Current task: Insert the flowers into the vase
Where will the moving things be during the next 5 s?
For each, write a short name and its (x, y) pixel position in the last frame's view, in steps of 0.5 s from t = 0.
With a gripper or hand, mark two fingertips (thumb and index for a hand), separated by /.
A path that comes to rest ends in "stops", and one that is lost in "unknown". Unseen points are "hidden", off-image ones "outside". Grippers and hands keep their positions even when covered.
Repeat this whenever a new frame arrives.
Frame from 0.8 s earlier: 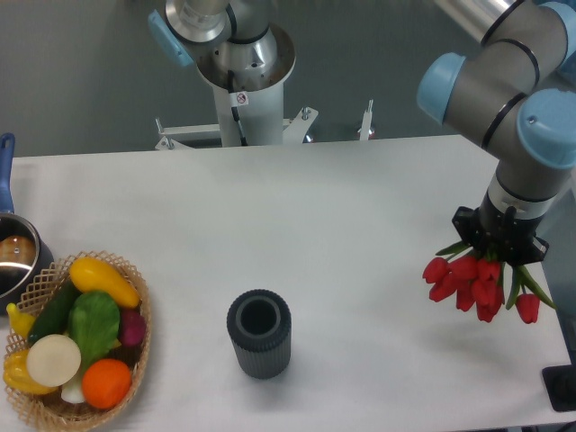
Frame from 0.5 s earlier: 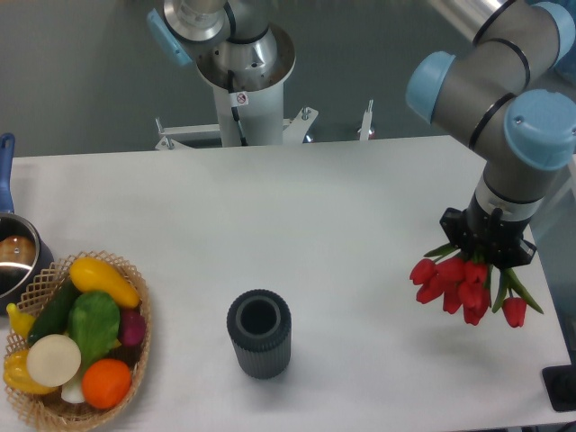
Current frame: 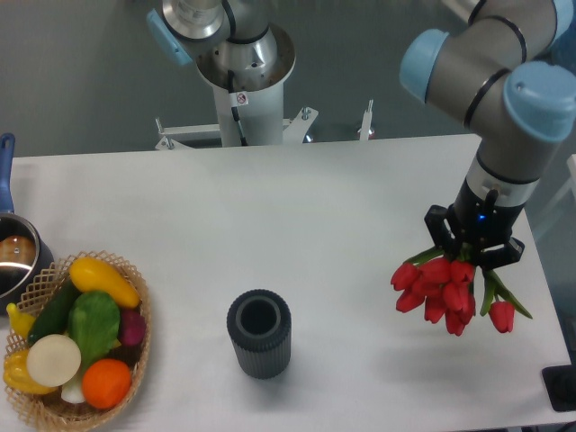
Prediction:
bouquet of red tulips: (451, 290) (427, 301) (387, 279) (347, 258) (307, 237) (300, 234) (294, 232) (291, 233) (285, 238) (277, 252) (266, 270)
gripper: (455, 267)/(454, 267) (435, 281)/(435, 281) (367, 312)/(366, 312) (335, 272)/(332, 269) (304, 246)/(300, 242) (290, 243)/(285, 237) (292, 243)/(287, 238) (290, 244)/(285, 238) (284, 247)/(279, 240) (277, 263)/(272, 257) (274, 273)/(268, 266)

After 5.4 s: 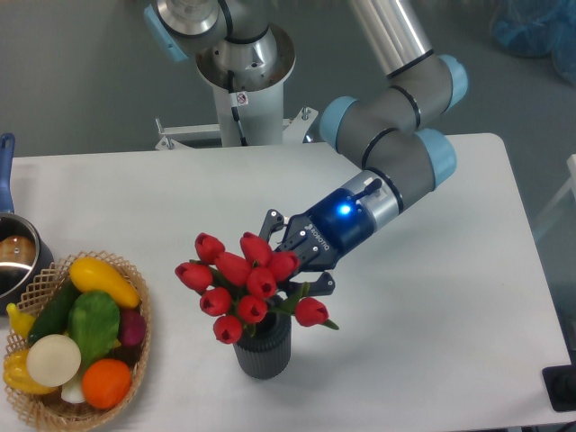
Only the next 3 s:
bouquet of red tulips: (247, 291) (240, 293) (243, 297) (247, 303) (253, 304) (241, 311) (241, 311)
human hand: outside outside outside outside outside (233, 429)/(251, 423) (229, 411)/(274, 394)
gripper: (245, 299)/(239, 290) (241, 299)/(234, 289) (249, 299)/(239, 286) (258, 309)/(242, 289) (276, 316)/(247, 281) (310, 310)/(267, 270) (358, 270)/(309, 241)

